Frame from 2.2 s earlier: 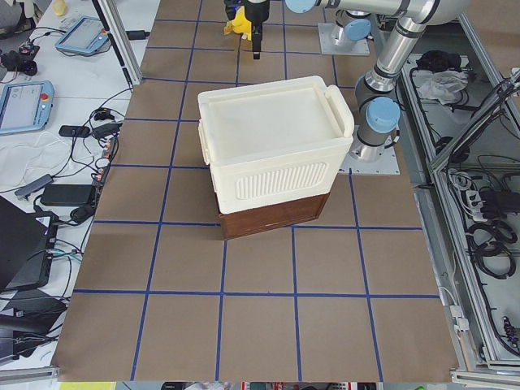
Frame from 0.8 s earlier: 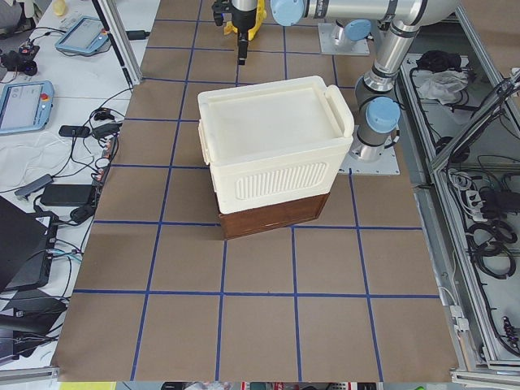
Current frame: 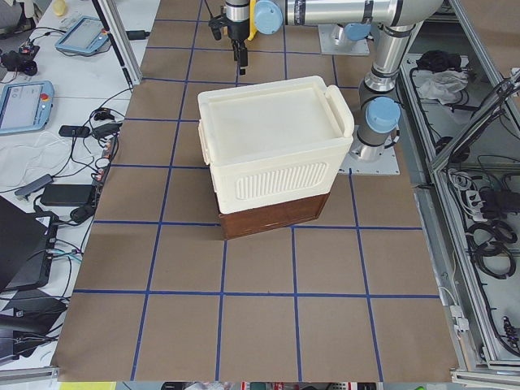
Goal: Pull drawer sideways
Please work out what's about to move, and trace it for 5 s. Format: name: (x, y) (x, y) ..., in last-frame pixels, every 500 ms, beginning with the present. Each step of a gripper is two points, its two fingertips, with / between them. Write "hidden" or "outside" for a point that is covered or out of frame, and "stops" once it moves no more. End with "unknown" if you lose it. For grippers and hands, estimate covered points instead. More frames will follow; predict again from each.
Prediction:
black robot gripper: (242, 75)/(241, 69) (246, 93)/(243, 87) (248, 105)/(243, 101) (249, 117)/(243, 114) (250, 124)/(243, 122) (251, 130)/(244, 129) (251, 130)/(245, 130) (250, 130)/(245, 130) (250, 129)/(246, 129) stops

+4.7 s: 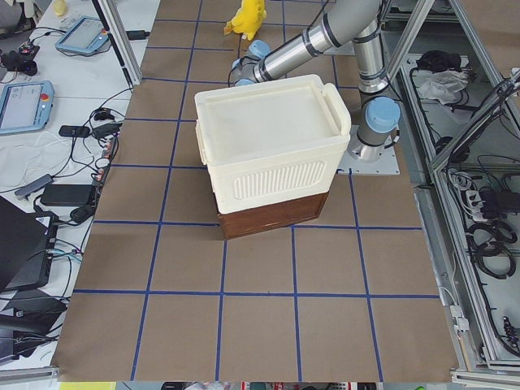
black robot gripper: (249, 127)/(246, 127) (249, 124)/(246, 124) (249, 122)/(246, 122) (248, 120)/(245, 120) (248, 118)/(245, 118) (248, 115)/(245, 115) (248, 115)/(245, 115) (248, 114)/(244, 114) (247, 113)/(244, 113) stops

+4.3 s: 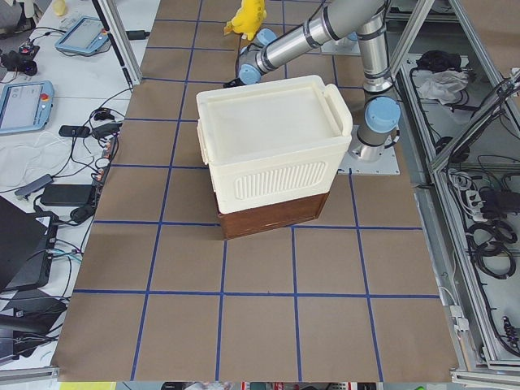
black robot gripper: (247, 112)/(244, 112) (247, 111)/(243, 111) (248, 110)/(242, 109) (248, 109)/(241, 107) (244, 91)/(235, 90) (246, 80)/(240, 78) (251, 71)/(248, 68) (253, 65)/(252, 61) (250, 63)/(249, 60) (247, 62)/(246, 58) (245, 61)/(245, 58)

